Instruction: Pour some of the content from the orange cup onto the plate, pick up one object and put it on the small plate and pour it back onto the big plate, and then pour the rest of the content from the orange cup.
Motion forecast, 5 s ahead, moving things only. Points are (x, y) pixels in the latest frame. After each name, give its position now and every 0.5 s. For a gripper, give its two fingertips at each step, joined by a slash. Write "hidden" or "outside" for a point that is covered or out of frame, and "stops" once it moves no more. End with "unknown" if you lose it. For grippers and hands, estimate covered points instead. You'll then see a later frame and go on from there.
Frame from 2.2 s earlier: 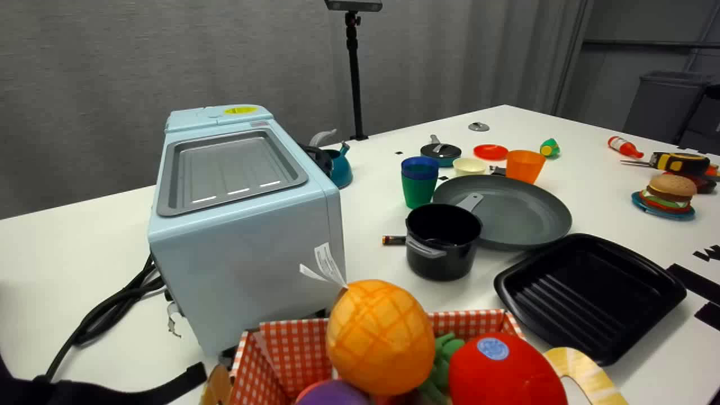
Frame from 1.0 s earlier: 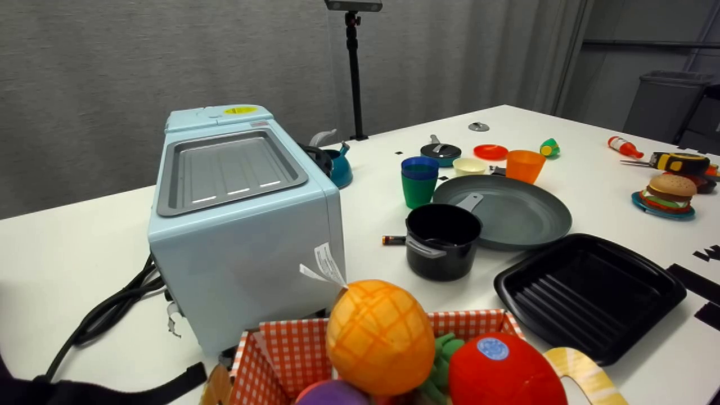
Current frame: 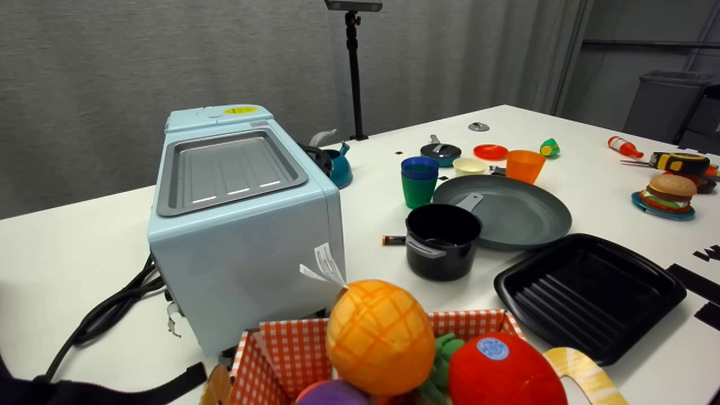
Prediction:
gripper: outside outside outside outside/(639, 5) (637, 5)/(603, 13) (632, 9)/(599, 17) (596, 42)/(567, 52) (567, 76)/(541, 88) (558, 115)/(536, 131) (559, 128)/(540, 147) (559, 128)/(540, 147)

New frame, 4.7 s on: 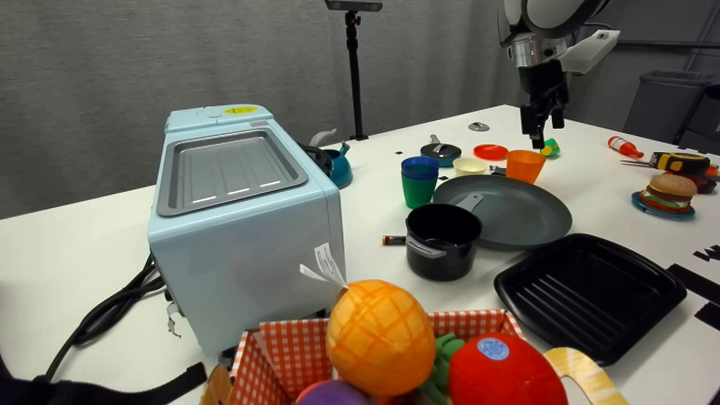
gripper: (559, 128)/(540, 147) (556, 129)/(537, 148) (535, 140)/(517, 158) (534, 147)/(516, 165) (535, 152)/(517, 170) (538, 152)/(520, 170) (538, 153)/(519, 170) (530, 148)/(510, 163) (529, 145)/(509, 160) (533, 158)/(513, 174) (531, 163)/(515, 175)

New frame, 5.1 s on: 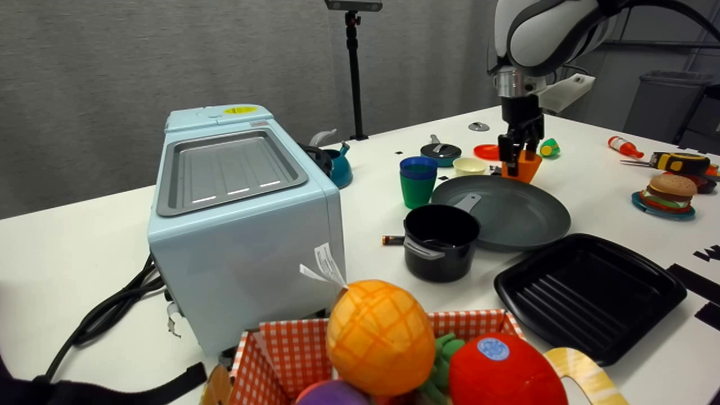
orange cup: (520, 168) (505, 144) (489, 138) (471, 140) (460, 136) (469, 113) (479, 90) (486, 72) (487, 64) (487, 49) (488, 42)
yellow toy fry: hidden hidden hidden hidden hidden hidden hidden (508, 89) (510, 82) (510, 71) (513, 71)
gripper: (530, 162)/(514, 175) (516, 137)/(501, 149) (500, 129)/(489, 141) (482, 146)/(473, 161) (464, 129)/(452, 144) (473, 100)/(458, 115) (490, 82)/(475, 97) (497, 70)/(481, 84) (498, 63)/(481, 78) (498, 43)/(480, 57) (499, 41)/(481, 55)

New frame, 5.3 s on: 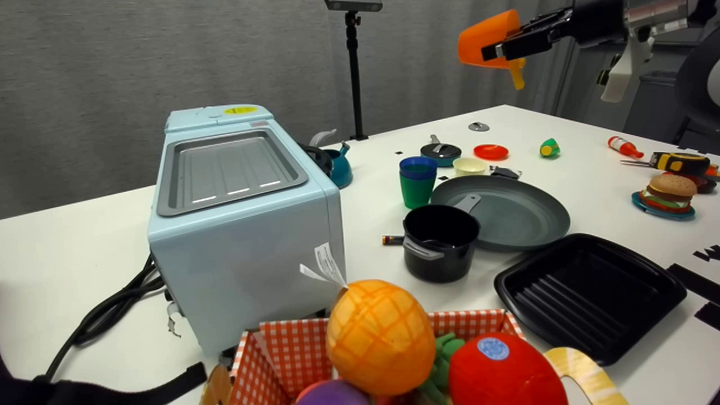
orange cup: (489, 42) (489, 51) (492, 105) (504, 120) (518, 128) (531, 137) (533, 155) (532, 163) stops
yellow toy fry: (516, 77) (475, 197) (472, 204) stops
yellow toy fry: (513, 63) (501, 198) (488, 220) stops
yellow toy fry: hidden (512, 185) (518, 202) stops
gripper: (502, 40)/(483, 54) (503, 48)/(485, 62) (502, 105)/(488, 120) (522, 131)/(510, 146) (526, 121)/(514, 134) (540, 128)/(528, 140) (544, 149)/(531, 161) (541, 152)/(526, 166) (538, 150)/(522, 165) (518, 131)/(504, 144) (497, 129)/(497, 143)

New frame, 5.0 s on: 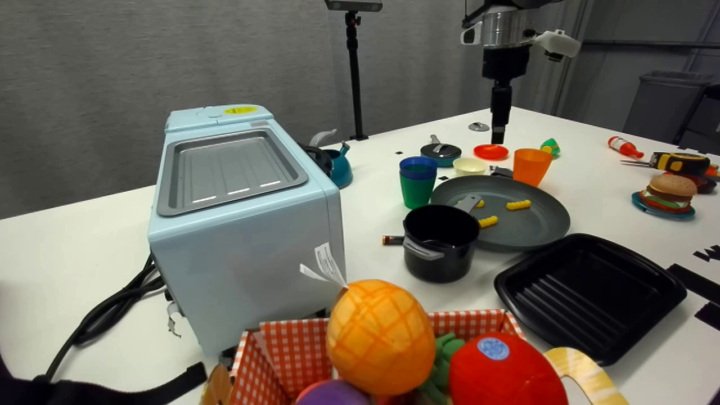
yellow toy fry: (472, 204) (472, 204) (472, 204) (472, 204) (472, 204) (473, 200) (473, 196) (478, 176) (475, 162) stops
gripper: (497, 129)/(497, 143) (490, 159)/(506, 174) (482, 181)/(499, 201) (482, 196)/(495, 217) (474, 193)/(486, 216) (473, 200)/(480, 213) (475, 201)/(476, 204) (483, 176)/(484, 179) (480, 163)/(480, 165) (470, 159)/(469, 161) (472, 154)/(467, 162)

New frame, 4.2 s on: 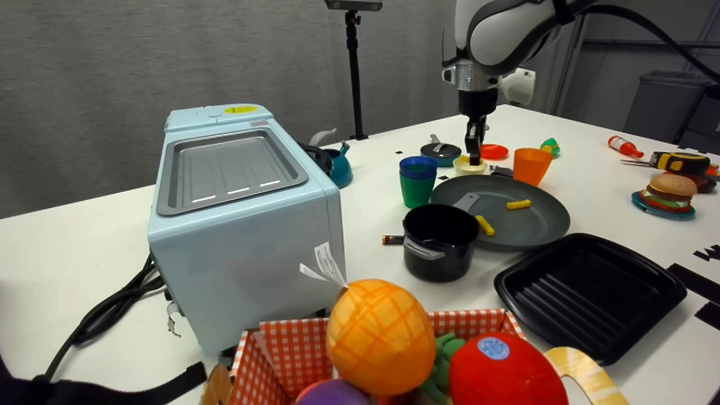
yellow toy fry: (472, 160) (472, 162) (471, 165) (470, 166) (470, 166) (470, 167) (470, 168) (471, 168) (466, 169) (455, 160) (445, 146)
small pale yellow dish: (470, 166) (470, 166) (470, 166) (470, 166) (470, 166) (470, 166) (470, 166) (471, 166) (466, 164) (455, 154) (444, 140)
gripper: (476, 162)/(475, 165) (469, 157)/(467, 160) (475, 152)/(468, 163) (483, 144)/(471, 161) (486, 146)/(473, 163) (484, 147)/(470, 163) (484, 154)/(472, 166) (480, 161)/(478, 164) (475, 157)/(475, 157) (463, 148)/(462, 148) (450, 132)/(450, 132)

